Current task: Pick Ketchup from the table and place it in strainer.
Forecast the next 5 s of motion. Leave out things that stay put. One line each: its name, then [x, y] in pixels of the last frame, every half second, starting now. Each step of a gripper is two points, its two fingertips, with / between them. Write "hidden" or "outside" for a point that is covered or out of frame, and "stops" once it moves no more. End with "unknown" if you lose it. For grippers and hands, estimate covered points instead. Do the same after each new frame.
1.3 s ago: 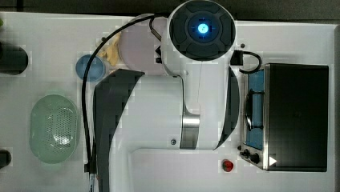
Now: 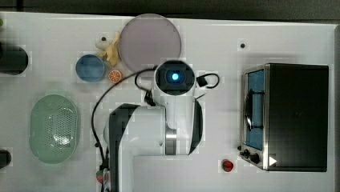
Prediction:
red ketchup bottle: hidden hidden hidden hidden [161, 109] [147, 100] [103, 106] [59, 125] [55, 130] [60, 129] hidden
gripper: [182, 112]/[156, 104] [178, 107]/[154, 108] [175, 108]/[153, 110] [174, 114]/[156, 115] [174, 106]/[158, 107] [167, 100]/[148, 101] [114, 102]/[93, 102] [61, 132]/[40, 132] [61, 135]/[36, 132] [74, 134]/[49, 129] [97, 122]/[69, 107]

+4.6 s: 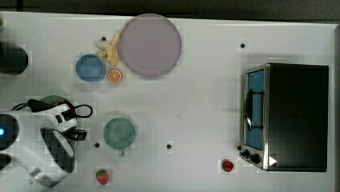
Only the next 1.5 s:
gripper: [80, 133]/[54, 126] [107, 114]/[76, 94] [204, 113]/[182, 78] [227, 126]/[210, 92]

